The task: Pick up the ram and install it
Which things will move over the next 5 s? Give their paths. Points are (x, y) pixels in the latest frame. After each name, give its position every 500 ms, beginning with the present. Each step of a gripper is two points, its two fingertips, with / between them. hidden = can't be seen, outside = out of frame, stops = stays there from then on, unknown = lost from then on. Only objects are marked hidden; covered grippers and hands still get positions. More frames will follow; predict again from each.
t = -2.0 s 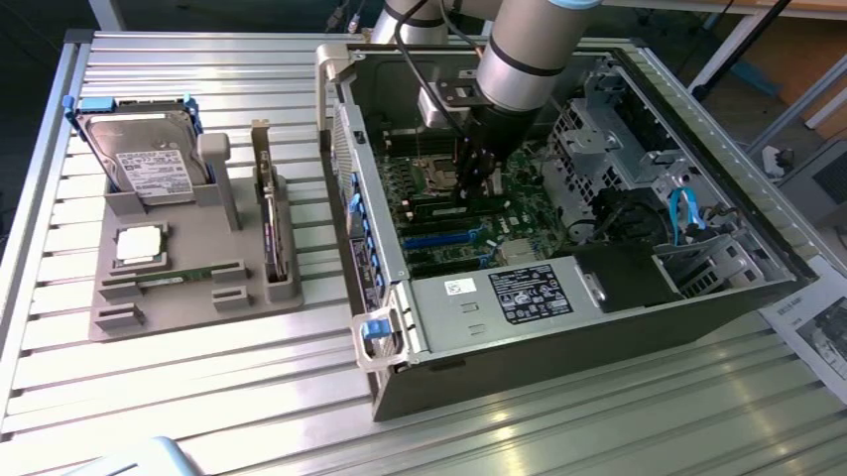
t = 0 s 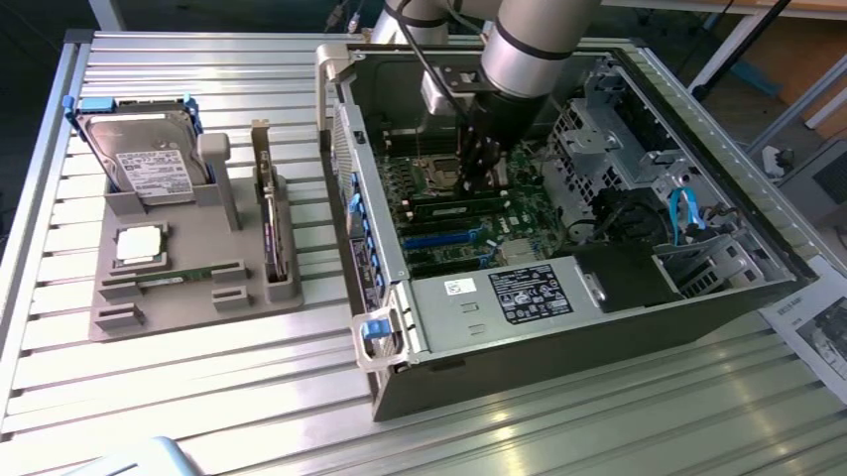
black gripper: (463, 197)/(462, 192) (458, 197)/(457, 192) (453, 197)/(451, 192) (446, 198)/(444, 193) (438, 200)/(437, 195) (432, 201)/(431, 196) (429, 203)/(428, 198) (426, 205)/(425, 200) stops

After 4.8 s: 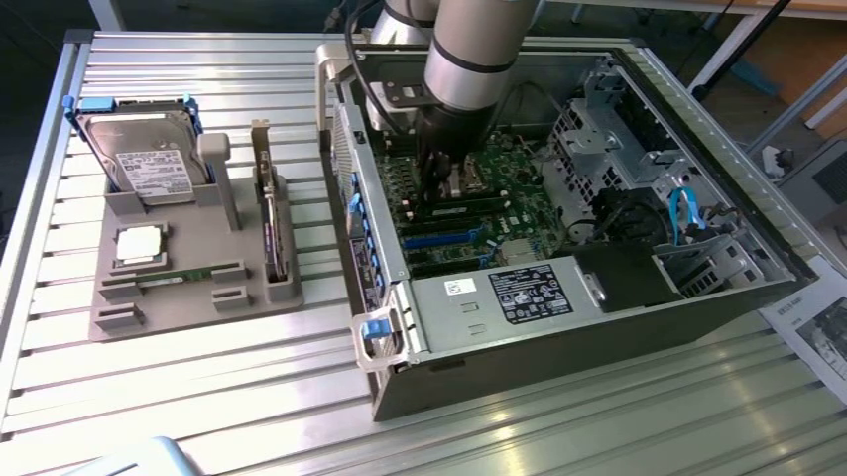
black gripper: (423, 208)/(422, 202) (423, 209)/(422, 203) (423, 210)/(422, 204) (423, 210)/(422, 205) (423, 210)/(422, 205) (424, 210)/(422, 204) (424, 207)/(423, 201) (425, 204)/(423, 198) (426, 198)/(424, 193) (427, 192)/(426, 186) (429, 185)/(427, 180)

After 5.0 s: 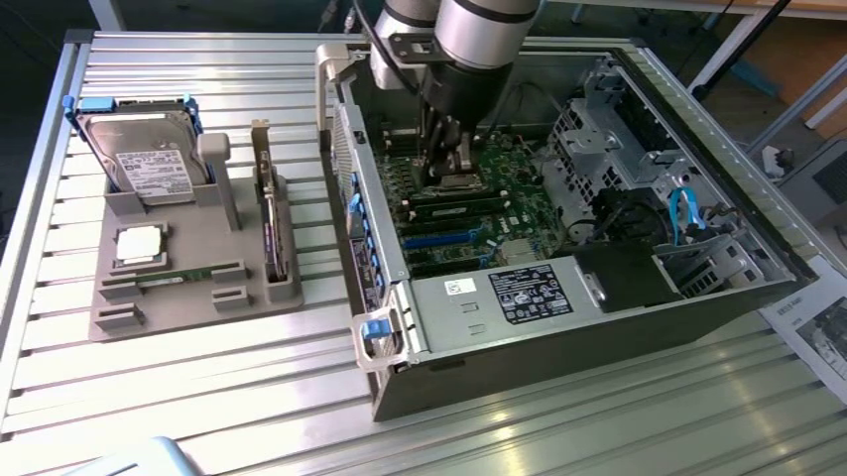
black gripper: (429, 185)/(427, 180) (432, 182)/(430, 177) (438, 181)/(437, 175) (447, 180)/(446, 175) (459, 179)/(458, 174) (476, 177)/(475, 172) (485, 176)/(484, 171) (488, 175)/(486, 170) (491, 171)/(490, 165) (495, 165)/(494, 160) (497, 163)/(496, 158)

